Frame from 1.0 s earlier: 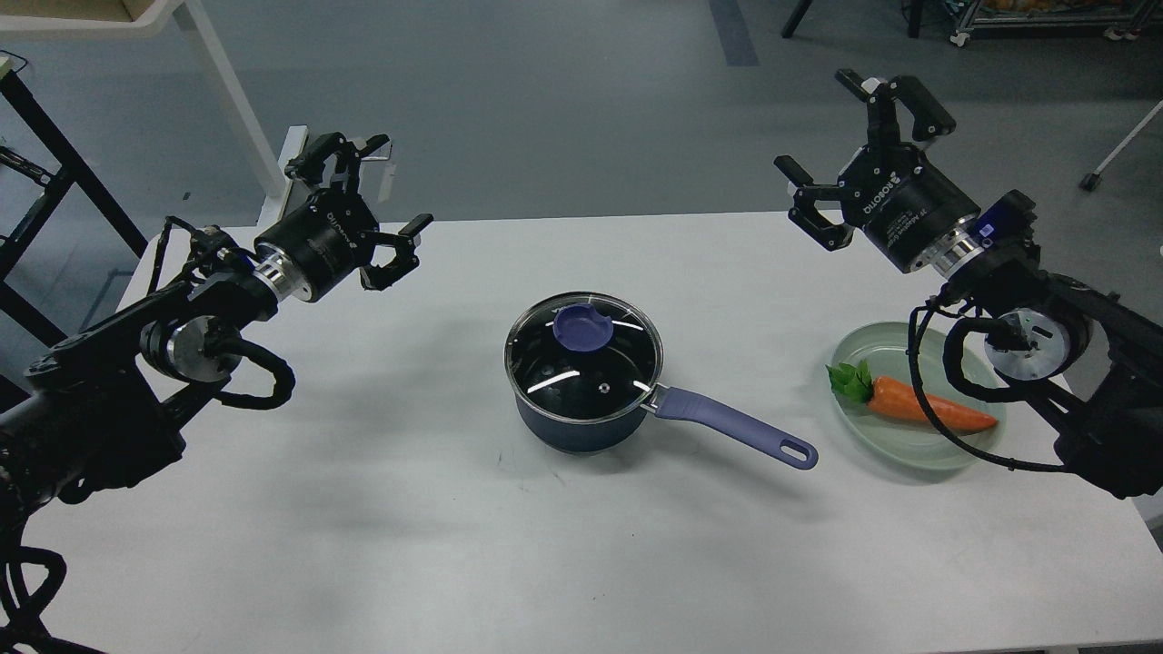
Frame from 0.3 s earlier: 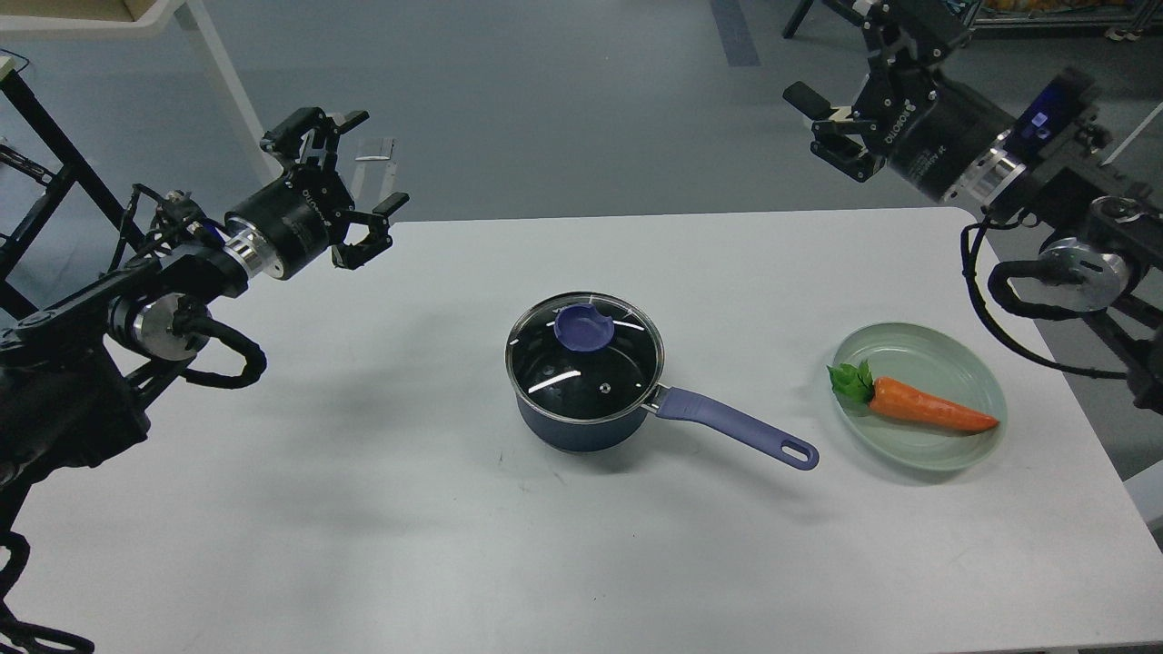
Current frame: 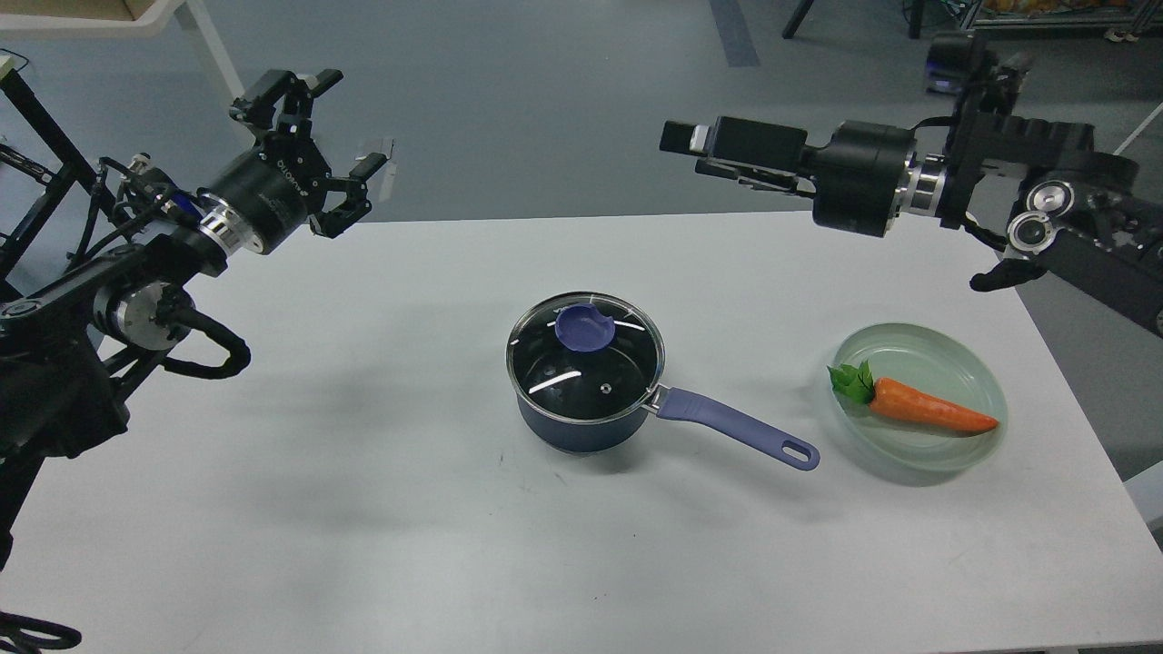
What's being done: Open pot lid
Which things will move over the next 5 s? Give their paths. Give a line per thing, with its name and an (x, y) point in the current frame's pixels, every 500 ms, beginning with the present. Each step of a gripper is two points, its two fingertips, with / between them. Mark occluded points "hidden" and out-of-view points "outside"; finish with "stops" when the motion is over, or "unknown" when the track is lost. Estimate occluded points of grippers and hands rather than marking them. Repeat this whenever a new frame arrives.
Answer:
glass pot lid with purple knob: (583, 356) (583, 356) (583, 356) (583, 358) (579, 362) (578, 362) (578, 362) (580, 363) (583, 358) (450, 300) (330, 382)
robot's left gripper: (331, 73)/(374, 150) (336, 65)/(376, 143) (343, 64)/(382, 142) (352, 69)/(389, 146) (366, 57)/(397, 136) (553, 189)/(507, 187) (604, 346)/(577, 275) (600, 369)/(574, 307) (606, 344)/(598, 325) (459, 279)/(448, 259) (341, 361)/(328, 342)
robot's right gripper: (656, 155)/(690, 172) (687, 408)/(713, 343) (705, 471)/(724, 417) (709, 462)/(724, 422) (722, 447)/(730, 426) stops

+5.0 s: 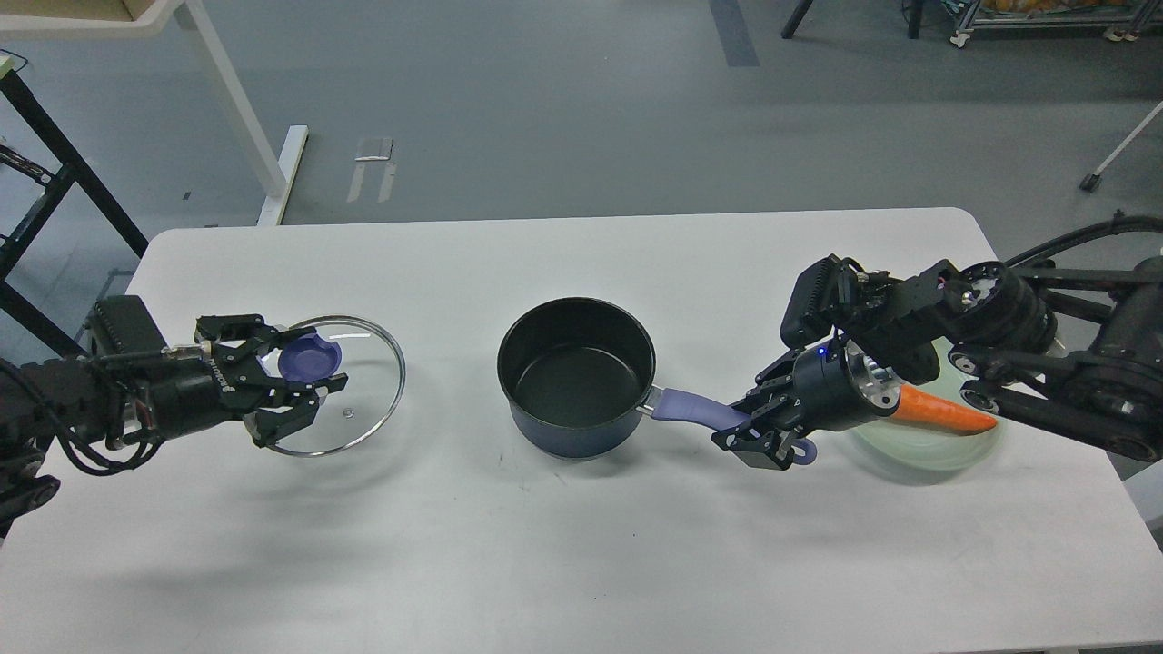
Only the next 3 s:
glass pot lid with purple knob: (325, 385) (291, 403) (286, 414) stops
robot's left gripper: (340, 364)/(326, 344) (307, 385)/(289, 364) (305, 408)/(266, 369) (315, 395)/(268, 356) (308, 216)/(277, 253) (253, 60)/(279, 139) (274, 27)/(303, 109)
robot's right gripper: (719, 443)/(727, 423) (723, 440)/(730, 421) (723, 439)/(731, 421) (723, 438)/(730, 419) (724, 439)/(732, 419) (723, 456)/(743, 406) (697, 332)/(736, 295)

